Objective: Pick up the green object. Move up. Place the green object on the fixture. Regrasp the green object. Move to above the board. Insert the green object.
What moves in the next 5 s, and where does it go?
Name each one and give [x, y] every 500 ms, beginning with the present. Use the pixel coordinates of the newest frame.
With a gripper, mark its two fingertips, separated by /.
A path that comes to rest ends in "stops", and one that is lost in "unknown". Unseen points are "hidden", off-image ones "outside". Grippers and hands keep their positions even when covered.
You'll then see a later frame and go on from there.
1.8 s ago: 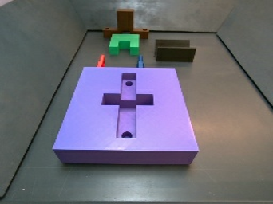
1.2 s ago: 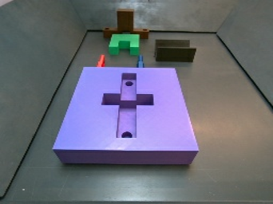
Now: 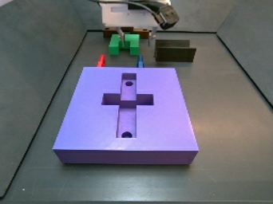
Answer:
green U-shaped block: [124, 44] [124, 44] [124, 44] [124, 44] [124, 44] [124, 44] [125, 44] [125, 36] [129, 29] [135, 27] [146, 22]
gripper: [149, 45]/[125, 45] [147, 49]/[124, 48] [146, 52]/[123, 52] [146, 52]/[123, 52] [139, 52]/[129, 52] [139, 52]/[129, 52] [140, 52]/[130, 52] [141, 45]/[130, 45] [141, 38]/[130, 38] [151, 33]/[140, 33] [164, 26]/[152, 26]

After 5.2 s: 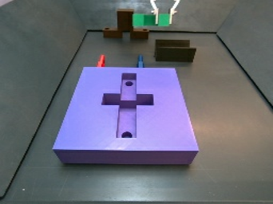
green U-shaped block: [151, 20] [161, 23] [169, 31] [177, 40] [178, 43] [177, 43] stops
gripper: [170, 23]/[157, 23] [179, 22]/[166, 23] [187, 28]/[174, 28] [197, 40]/[185, 41] [200, 39]/[188, 41] [197, 43]/[184, 44] [205, 43]/[177, 44] [205, 39]/[178, 38] [210, 28]/[181, 28] [211, 19]/[181, 21] [211, 16]/[181, 16]

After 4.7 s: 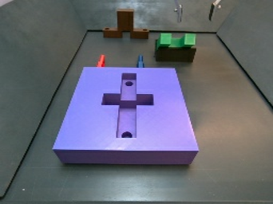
green U-shaped block: [175, 43] [175, 43] [175, 43] [175, 43] [175, 43] [175, 43] [175, 43] [180, 42] [181, 41] [182, 38] [186, 15]
gripper: [210, 18]/[180, 20] [213, 15]/[183, 13] [214, 17]/[185, 13] [207, 32]/[179, 31] [202, 39]/[175, 38] [204, 42]/[178, 42] [205, 42]/[179, 43] [198, 42]/[187, 42] [199, 40]/[188, 40] [199, 41]/[187, 40] [202, 25]/[190, 25]

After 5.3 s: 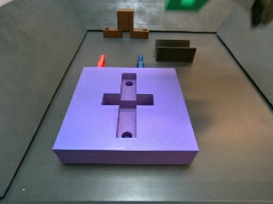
green U-shaped block: [188, 1] hidden hidden hidden hidden [131, 17] [132, 42] [133, 67] [132, 78] [127, 83] [126, 93]
gripper: outside outside outside outside outside outside [168, 45]/[145, 45] [164, 63]/[143, 63] [162, 73]/[142, 73] [154, 77]/[134, 77] [154, 90]/[135, 90]

